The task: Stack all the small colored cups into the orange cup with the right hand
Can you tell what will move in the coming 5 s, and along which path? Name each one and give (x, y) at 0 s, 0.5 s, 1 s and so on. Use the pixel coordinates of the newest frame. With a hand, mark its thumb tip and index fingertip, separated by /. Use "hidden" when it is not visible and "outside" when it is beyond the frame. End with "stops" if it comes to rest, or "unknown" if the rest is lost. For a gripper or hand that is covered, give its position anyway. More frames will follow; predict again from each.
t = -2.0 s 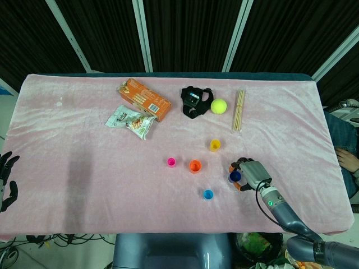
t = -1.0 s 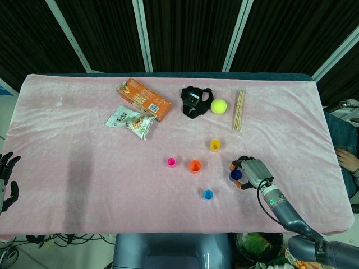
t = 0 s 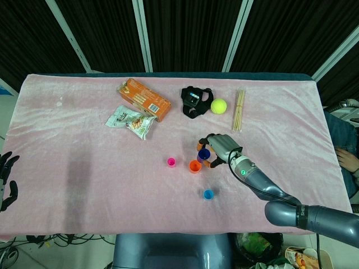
dark blue cup: (204, 155) (195, 161) (196, 163) (197, 165) stops
yellow cup: (215, 145) hidden (215, 145) (215, 145) (215, 145) (215, 145) (215, 145) (215, 146) (212, 147) (205, 158) (201, 164)
right robot hand: (204, 162)/(199, 150) (196, 168)/(190, 156) (197, 170)/(191, 157) (197, 171)/(191, 159) (202, 167)/(194, 144) (215, 157)/(208, 131) (218, 152)/(214, 135) (215, 151)/(212, 140) (212, 152)/(209, 142) (205, 163)/(200, 153) (201, 170)/(196, 160)

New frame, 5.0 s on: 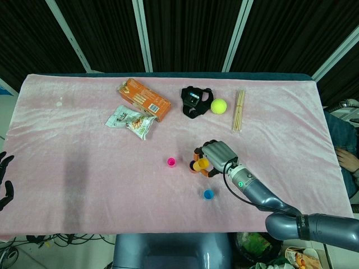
light blue cup: (208, 195) (208, 195) (208, 195) (208, 195) (208, 195) (208, 195) (208, 195) (208, 195) (209, 189) (208, 175) (202, 164)
right robot hand: (201, 170)/(196, 160) (197, 169)/(192, 159) (199, 170)/(193, 160) (201, 172)/(190, 153) (212, 187)/(201, 165) (211, 199)/(201, 180) (208, 203)/(200, 187) (207, 201)/(202, 190) (207, 196)/(203, 186) (207, 181)/(202, 170) (200, 170)/(196, 159)

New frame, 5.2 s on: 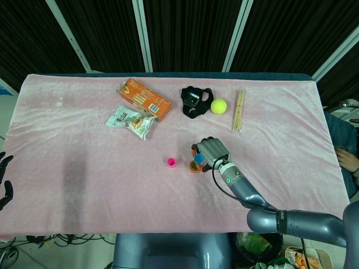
pink cup: (171, 163) (171, 163) (171, 163) (171, 163) (171, 163) (171, 163) (171, 164) (171, 162) (182, 160) (195, 161) (198, 164)
right robot hand: (197, 165)/(194, 155) (196, 168)/(192, 157) (195, 171)/(189, 156) (192, 172)/(183, 148) (182, 170)/(175, 152) (174, 170)/(169, 157) (172, 169)/(169, 160) (171, 167)/(168, 157) (182, 165)/(179, 154) (196, 167)/(192, 156) (199, 170)/(194, 158)

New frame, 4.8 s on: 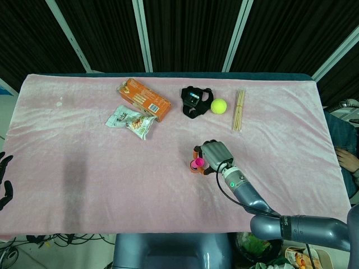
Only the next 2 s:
left robot hand: (7, 181)/(12, 156) (7, 181)/(12, 156) (6, 181)/(12, 156) (8, 182)/(13, 156) (16, 184)/(22, 159)
right robot hand: (198, 168)/(195, 157) (200, 173)/(193, 158) (202, 171)/(193, 145) (250, 169)/(247, 134) (305, 192)/(312, 158)

